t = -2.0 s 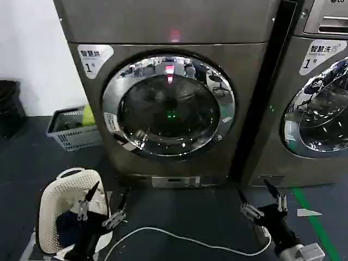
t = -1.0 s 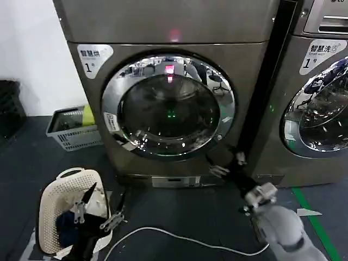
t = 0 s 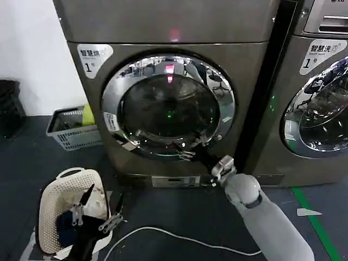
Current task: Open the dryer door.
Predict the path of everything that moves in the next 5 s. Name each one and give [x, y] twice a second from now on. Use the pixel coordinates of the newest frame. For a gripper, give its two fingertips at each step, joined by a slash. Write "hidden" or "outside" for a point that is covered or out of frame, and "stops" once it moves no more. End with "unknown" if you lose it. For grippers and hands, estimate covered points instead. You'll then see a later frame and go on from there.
round chrome-rimmed dryer door: [169, 106] [169, 106] [169, 106] [169, 106] [169, 106] [169, 106] [169, 106] [168, 107] [168, 113] [168, 123] [168, 134]
left gripper: [94, 184]/[123, 191] [94, 183]/[123, 191] [93, 183]/[122, 191] [92, 183]/[121, 191] [90, 183]/[120, 190] [87, 182]/[116, 190] [85, 183]/[115, 190] [84, 184]/[114, 191] [80, 184]/[110, 190] [69, 183]/[99, 189] [59, 183]/[89, 188]
right gripper: [172, 142]/[192, 131] [164, 139]/[183, 128] [152, 140]/[171, 127] [140, 140]/[158, 127] [128, 140]/[145, 126] [121, 140]/[137, 127] [115, 140]/[129, 126] [112, 143]/[125, 127] [116, 155]/[125, 135] [126, 176]/[129, 151] [137, 197]/[133, 167]

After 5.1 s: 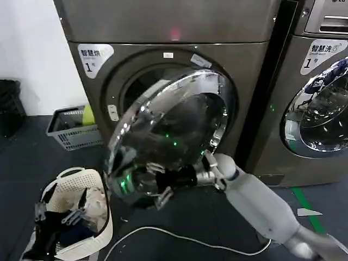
round chrome-rimmed dryer door: [168, 136] [177, 145] [186, 154] [197, 160] [233, 166] [285, 165] [302, 147] [301, 141] stops
left gripper: [57, 183]/[86, 188] [78, 170]/[105, 177] [99, 157]/[123, 166] [150, 158]/[170, 180] [192, 157]/[213, 184] [232, 152]/[255, 181] [262, 147]/[281, 172] [264, 145]/[282, 170] [217, 151]/[230, 177] [156, 167]/[165, 181] [110, 183]/[117, 187]
right gripper: [139, 202]/[134, 170] [189, 199]/[194, 168] [240, 196]/[253, 166] [325, 207]/[321, 185] outside outside outside outside outside outside outside

